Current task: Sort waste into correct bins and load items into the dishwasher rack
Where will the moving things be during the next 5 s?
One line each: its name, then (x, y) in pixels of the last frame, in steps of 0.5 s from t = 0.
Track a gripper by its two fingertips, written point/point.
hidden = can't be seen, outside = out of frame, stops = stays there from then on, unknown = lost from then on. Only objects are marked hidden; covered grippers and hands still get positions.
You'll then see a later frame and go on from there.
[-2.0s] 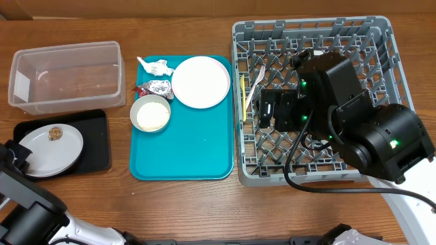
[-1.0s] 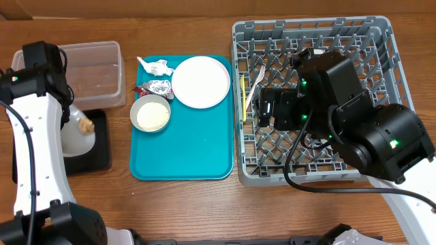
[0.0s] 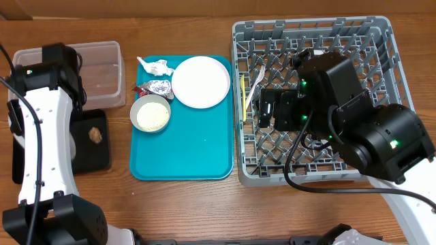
grey-white plate: (44, 138) (93, 108) (159, 76) (200, 66) (229, 63) (295, 63) (331, 64) (346, 69) (349, 76) stops
robot's left gripper: (14, 133)/(14, 133) (56, 112)/(56, 112) (118, 70)/(118, 70) (139, 67)/(139, 67) (127, 69)/(146, 71) (118, 99)/(142, 105) (117, 103)/(144, 109) (122, 105)/(148, 110) (85, 132)/(133, 131) (76, 150)/(87, 144) (85, 147)/(85, 147)
robot's right gripper: (257, 101)/(299, 101) (258, 96)/(300, 97) (227, 88)/(249, 85) (215, 84)/(221, 81) (251, 81)/(255, 80) (367, 74)/(372, 76) (364, 67)/(369, 67) (351, 76)/(366, 76) (353, 52)/(388, 59) (337, 66)/(362, 73) (335, 68)/(359, 74)

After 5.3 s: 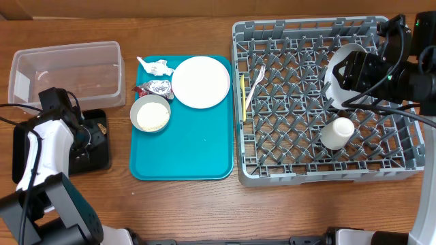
brown food scrap: (99, 129) (101, 130) (107, 132) (109, 134) hidden hidden hidden (110, 135) hidden hidden hidden
black tray: (61, 145) (64, 146) (69, 148) (70, 151) stops
robot's left gripper: (95, 147)/(95, 147) (110, 162)/(110, 162) (115, 170)/(115, 170) (96, 148)/(98, 147) (149, 95)/(167, 98) (179, 90)/(194, 83) (181, 103)/(196, 90) (183, 71)/(198, 55) (187, 103)/(199, 90) (183, 103)/(190, 95) (186, 108)/(189, 104)

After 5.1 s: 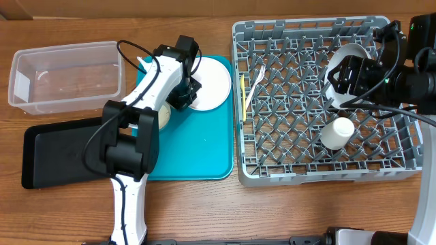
pink plate: (202, 84) (196, 76) (191, 65) (188, 51) (203, 69) (206, 77) (233, 61) (328, 53) (327, 62) (325, 72) (326, 76)
robot's left gripper: (186, 106)/(187, 106) (180, 103)/(180, 103) (158, 77)/(158, 76) (146, 69)/(146, 69) (157, 84)/(157, 84) (159, 88)/(164, 88) (144, 89)/(167, 87) (122, 98)/(149, 96) (121, 100)/(150, 97) (123, 104)/(153, 102) (129, 102)/(156, 99)
robot's right gripper: (329, 77)/(359, 85) (329, 77)/(359, 85) (323, 74)/(350, 82) (276, 72)/(295, 65) (243, 70)/(256, 55) (223, 84)/(224, 80) (251, 66)/(254, 65) (342, 63)/(347, 64) (338, 72)/(342, 71) (328, 77)/(347, 75) (348, 57)/(363, 58)

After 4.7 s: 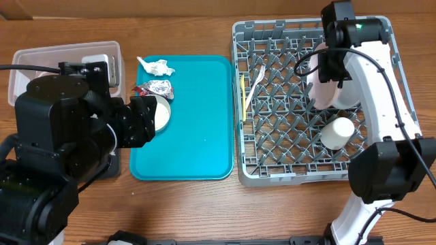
small grey bowl: (151, 113) (151, 113) (151, 113) (151, 113) (151, 113) (151, 113) (146, 122) (119, 131) (84, 146) (82, 141) (80, 138)
white rice: (153, 116) (153, 116) (153, 116) (153, 116) (153, 116) (153, 116) (149, 125) (120, 134) (82, 157) (83, 160) (85, 163)
robot's left gripper: (126, 103)/(155, 101) (109, 107)/(151, 102) (76, 137)/(123, 118) (154, 106)/(181, 105) (167, 112)/(178, 111) (167, 110)/(175, 109) (167, 124)/(167, 124) (141, 121)/(141, 121) (95, 133)/(95, 133) (90, 134)/(90, 134) (82, 132)/(82, 132)
robot's right gripper: (332, 75)/(352, 74) (340, 52)/(361, 55) (321, 92)/(348, 89) (291, 101)/(314, 106) (330, 114)/(361, 111) (342, 134)/(375, 131) (341, 138)/(374, 136) (341, 136)/(375, 133) stops

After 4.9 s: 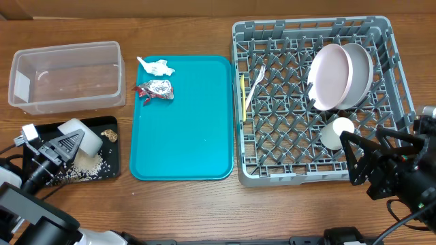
small grey bowl: (80, 137) (79, 139) (78, 141) (92, 105) (117, 44) (258, 41) (264, 54) (269, 65) (268, 67) (264, 69) (260, 72)
robot's left gripper: (82, 131)/(82, 131) (80, 134)/(80, 134) (75, 137)/(75, 137) (93, 123)/(93, 123) (136, 61)/(136, 61) (264, 45)/(264, 45) (276, 60)/(276, 60) (275, 66)/(275, 66) (277, 70)/(277, 70) (264, 74)/(265, 74) (244, 72)/(246, 70)
robot's right gripper: (342, 133)/(376, 130) (342, 133)/(376, 130) (342, 132)/(376, 129) (344, 124)/(377, 120) (346, 117)/(381, 114) (346, 119)/(381, 118) (348, 121)/(384, 121) (347, 123)/(383, 123) stops

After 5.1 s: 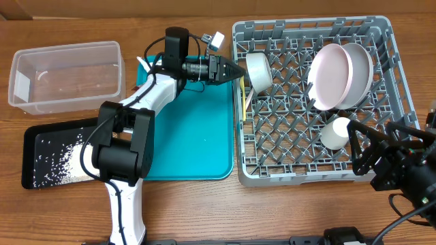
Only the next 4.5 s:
small grey bowl: (259, 72) (257, 79) (256, 82) stops
crumpled foil wrapper: (154, 90) (154, 90) (154, 90) (154, 90) (154, 90) (154, 90) (154, 88) (148, 85) (119, 82) (90, 79)
robot's left gripper: (243, 74)/(245, 72) (229, 60)/(231, 59) (143, 89)/(166, 83) (108, 113)/(147, 103) (123, 98)/(155, 92) (148, 106)/(167, 97) (161, 104)/(161, 104) (128, 76)/(128, 76) (93, 74)/(100, 70) (139, 53)/(165, 51)

